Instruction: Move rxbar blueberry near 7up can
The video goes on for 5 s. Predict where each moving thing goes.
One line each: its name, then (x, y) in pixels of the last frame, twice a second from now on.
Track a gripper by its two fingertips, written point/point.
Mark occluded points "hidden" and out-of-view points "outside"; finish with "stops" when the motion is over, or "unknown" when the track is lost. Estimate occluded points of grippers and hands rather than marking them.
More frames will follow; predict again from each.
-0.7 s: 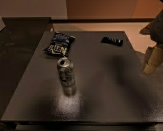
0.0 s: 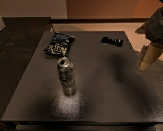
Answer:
robot gripper: (139, 71)/(137, 31) (131, 65)/(131, 30) (123, 58)/(125, 29) (116, 53)/(121, 28) (116, 50)/(124, 29) (116, 48)/(126, 32) (116, 48)/(127, 34) (114, 48)/(124, 36) (113, 47)/(120, 37) (112, 45)/(115, 38) (113, 43)/(114, 39)

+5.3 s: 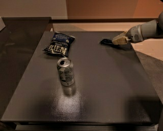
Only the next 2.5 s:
dark blue snack bar: (110, 43) (108, 45) (105, 49) (100, 55) (95, 61) (92, 68)
robot gripper: (113, 42)/(114, 39) (112, 45)/(112, 41) (110, 48)/(109, 44) (105, 53)/(104, 49) (100, 59)/(100, 55) (96, 65)/(96, 61)

